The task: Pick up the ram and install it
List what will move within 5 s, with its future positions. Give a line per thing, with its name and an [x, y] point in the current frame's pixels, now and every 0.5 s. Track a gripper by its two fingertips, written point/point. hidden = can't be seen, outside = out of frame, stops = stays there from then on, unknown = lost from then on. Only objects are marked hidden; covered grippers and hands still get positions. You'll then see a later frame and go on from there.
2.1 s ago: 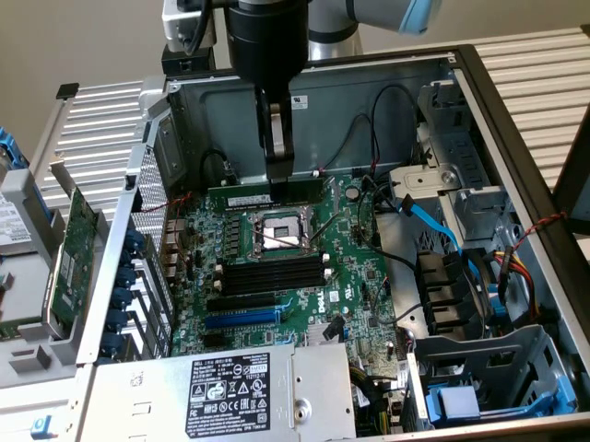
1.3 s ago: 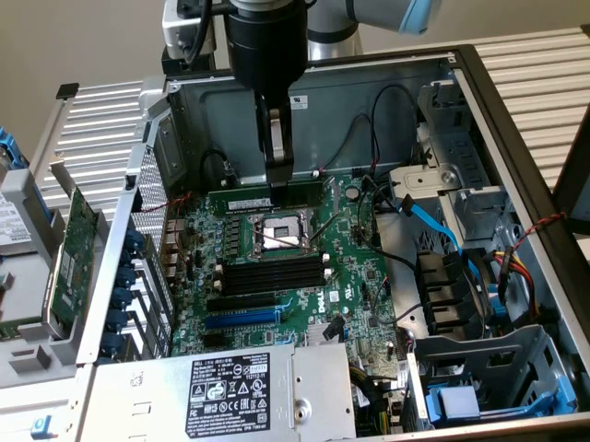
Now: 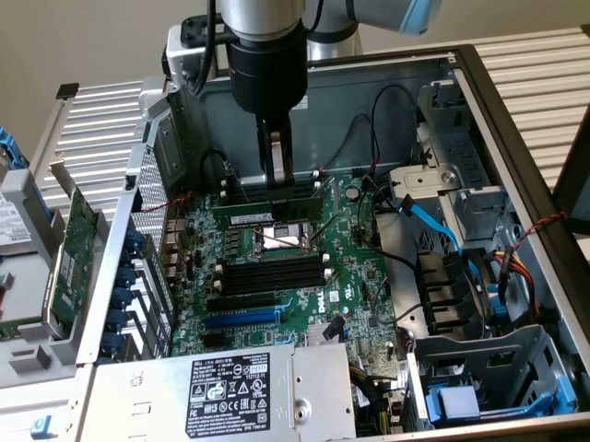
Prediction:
green RAM stick: [267, 214] [268, 221] [269, 227] [270, 231] [270, 233] [270, 236] [271, 238] [271, 241] [271, 245] [271, 250] [271, 253]
black robot gripper: [280, 219]/[279, 213] [281, 226]/[280, 220] [282, 232]/[281, 226] [282, 235]/[282, 229] [283, 238]/[282, 231] [283, 240]/[282, 233] [283, 242]/[282, 235] [283, 245]/[282, 238] [283, 250]/[282, 243] [283, 254]/[282, 248] [283, 258]/[282, 251]

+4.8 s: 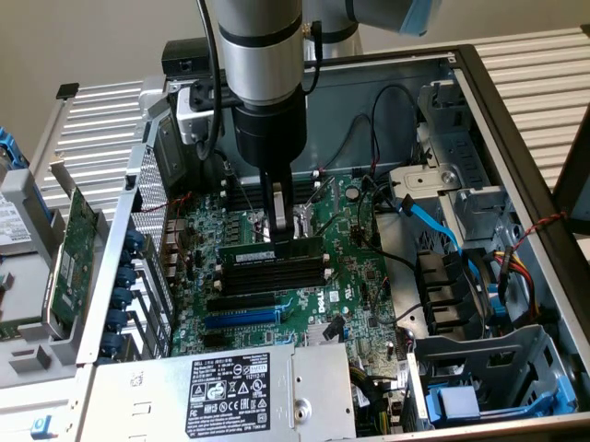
green RAM stick: [271, 252] [271, 254] [271, 256] [271, 258] [271, 260] stops
black robot gripper: [283, 257]/[282, 250] [283, 259]/[282, 252] [283, 260]/[282, 254] [283, 262]/[282, 256] [283, 264]/[282, 257] [283, 265]/[282, 258] stops

